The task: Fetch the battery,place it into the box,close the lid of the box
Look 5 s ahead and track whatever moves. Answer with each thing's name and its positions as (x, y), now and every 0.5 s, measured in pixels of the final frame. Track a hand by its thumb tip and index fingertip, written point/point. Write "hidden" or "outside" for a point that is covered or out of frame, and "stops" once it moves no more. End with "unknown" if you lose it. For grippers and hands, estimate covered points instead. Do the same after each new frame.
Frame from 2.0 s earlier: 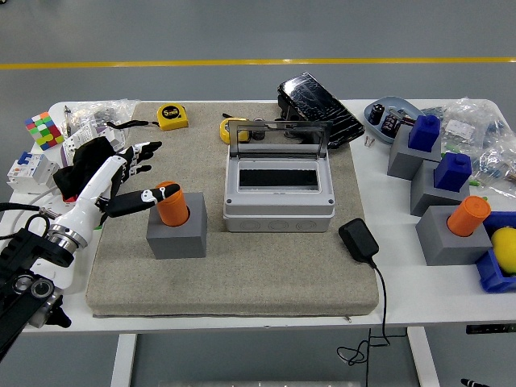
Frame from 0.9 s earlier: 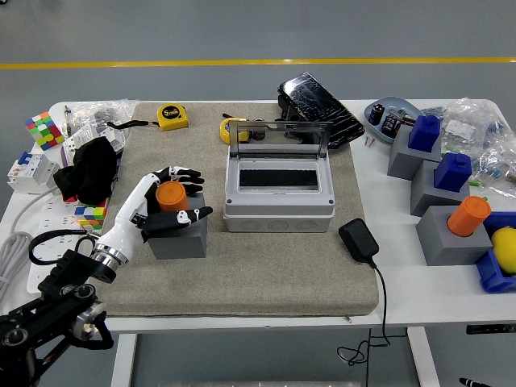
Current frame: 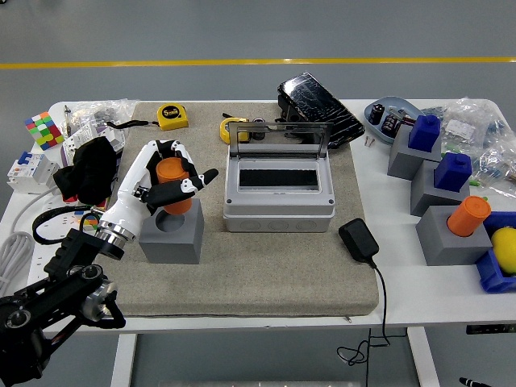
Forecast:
orange cylindrical battery: (173, 186) (257, 169) (282, 177) (283, 177) (269, 179) (262, 181) (263, 182) (268, 182) (292, 180) (308, 175) (318, 172)
light grey plastic box: (279, 185) (279, 185) (279, 185) (279, 185) (279, 185) (279, 185) (279, 186) (283, 187) (295, 190) stops
left robot hand: (217, 172)/(193, 172) (302, 196)/(286, 157) (317, 210)/(314, 171) (315, 210)/(312, 171) (318, 203)/(326, 156) (320, 184)/(325, 134) (285, 185)/(278, 145) (260, 207)/(251, 175) (300, 204)/(291, 171) (297, 209)/(289, 176) (312, 201)/(304, 167)

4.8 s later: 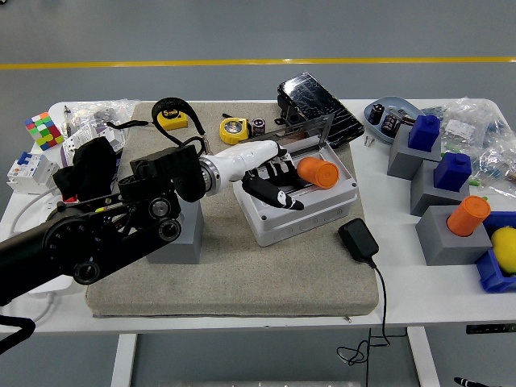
orange cylindrical battery: (318, 172) (318, 172) (318, 172) (318, 172) (319, 172) (314, 173) (299, 180) (290, 189) stops
transparent hinged box lid: (285, 141) (286, 143) (286, 143) (286, 143) (286, 143) (286, 142) (285, 141) (286, 146) (286, 148) (286, 155) (287, 173)
left robot hand: (302, 206)/(294, 174) (327, 192)/(319, 156) (355, 194)/(350, 155) (376, 196)/(373, 154) (366, 199)/(363, 154) (335, 197)/(332, 154) (312, 197)/(311, 155) (319, 165)/(317, 122) (321, 161)/(319, 117) (314, 189)/(312, 143) (312, 203)/(310, 160)
human hand on the left: outside outside outside outside (59, 20)/(68, 38) (176, 87)/(177, 112) (242, 134)/(227, 161) (246, 131)/(232, 163) (246, 129)/(231, 164) (248, 130)/(229, 162) (247, 133)/(229, 158)
human hand on the right: outside outside outside outside outside (282, 56)/(296, 75) (313, 137)/(332, 150) (322, 142)/(337, 159) (325, 146)/(338, 163) stops

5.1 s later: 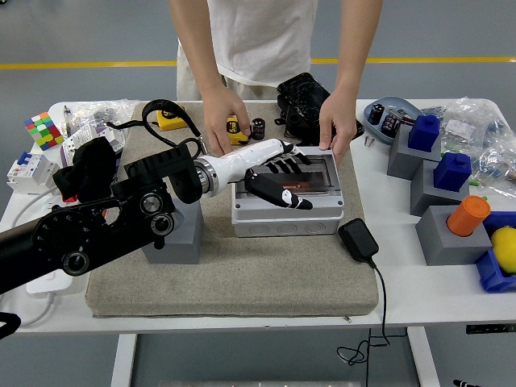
left robot hand: (311, 206)/(310, 163) (310, 156)/(308, 107) (145, 46)/(125, 14) (35, 44)/(11, 28) (37, 58)/(15, 44) (37, 59)/(15, 46) (43, 64)/(22, 51) (44, 64)/(24, 51) (46, 64)/(26, 51) (50, 65)/(30, 51) (57, 69)/(37, 56)
right robot hand: (454, 382)/(468, 385) (453, 383)/(468, 385) (465, 379)/(479, 385) (467, 376)/(480, 385) (466, 375)/(479, 385) (465, 373)/(476, 385) (464, 372)/(475, 385) (464, 372)/(475, 385) (463, 372)/(473, 385) (464, 373)/(475, 385) (464, 377)/(476, 385)
human hand on the left: (247, 133)/(229, 157) (147, 23)/(153, 48) outside outside outside outside outside outside outside outside outside
human hand on the right: (324, 148)/(336, 162) (320, 109)/(335, 120) outside outside outside outside outside outside outside outside outside

